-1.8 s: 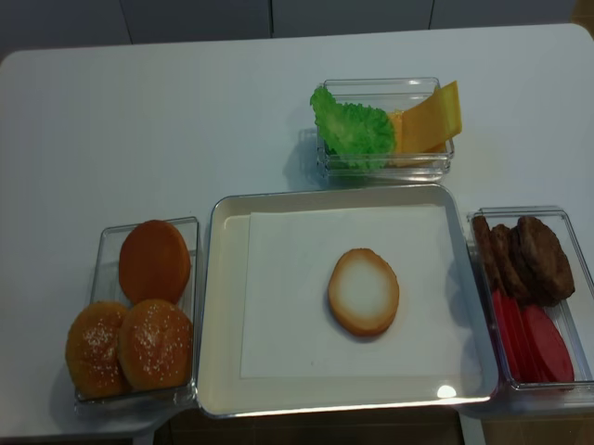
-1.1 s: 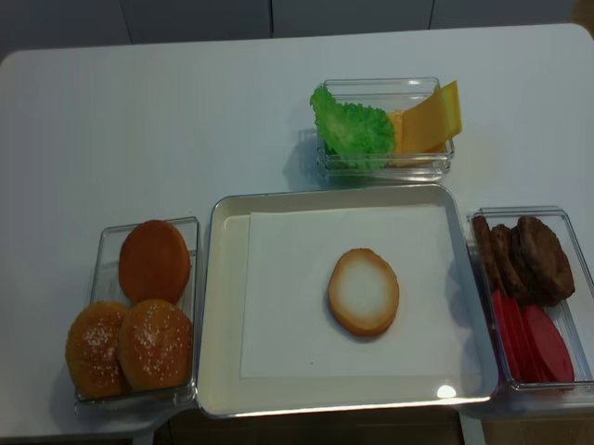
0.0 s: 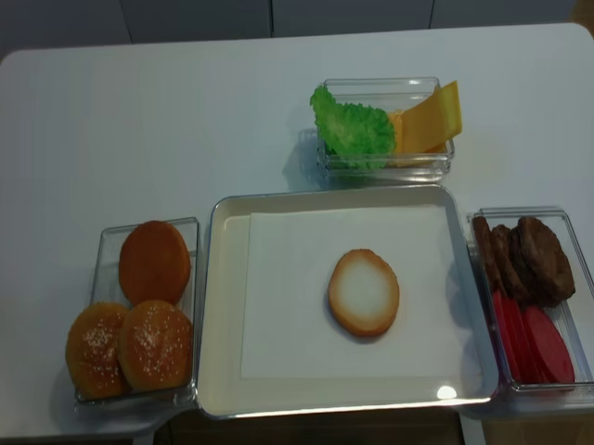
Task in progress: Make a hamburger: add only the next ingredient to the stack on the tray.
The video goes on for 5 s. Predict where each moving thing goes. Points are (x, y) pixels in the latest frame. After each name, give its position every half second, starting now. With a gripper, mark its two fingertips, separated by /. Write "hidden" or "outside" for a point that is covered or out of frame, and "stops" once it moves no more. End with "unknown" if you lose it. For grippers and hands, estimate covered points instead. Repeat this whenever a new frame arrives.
green lettuce leaf: (336, 126) (336, 126) (336, 126) (336, 126) (336, 126) (336, 126) (335, 127) (334, 127) (334, 120) (347, 94) (381, 143)
black robot gripper: outside outside outside outside outside (296, 114)/(318, 114) (307, 123)/(319, 123) (313, 119)/(319, 119) (317, 102)/(322, 102) (337, 65)/(342, 65) (372, 111)/(377, 111)

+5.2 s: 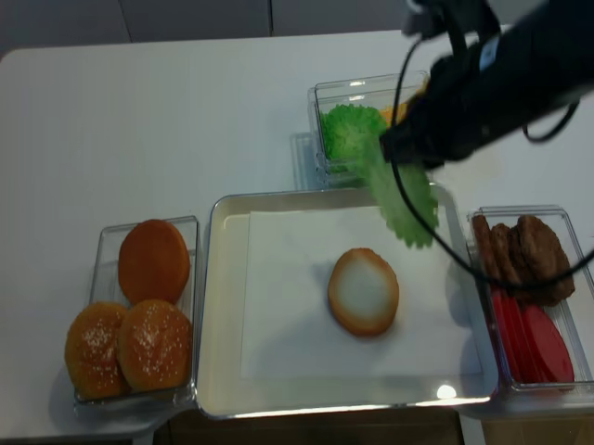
green lettuce leaf: (399, 190) (402, 236) (391, 253) (381, 267) (376, 272) (363, 286) stops
black robot gripper: (387, 159)/(393, 159) (384, 213)/(390, 213) (376, 230)/(382, 230) (367, 248)/(373, 248) (363, 248)/(368, 248) (355, 255)/(386, 257) (450, 221)/(480, 219) (525, 235)/(562, 241) outside outside outside

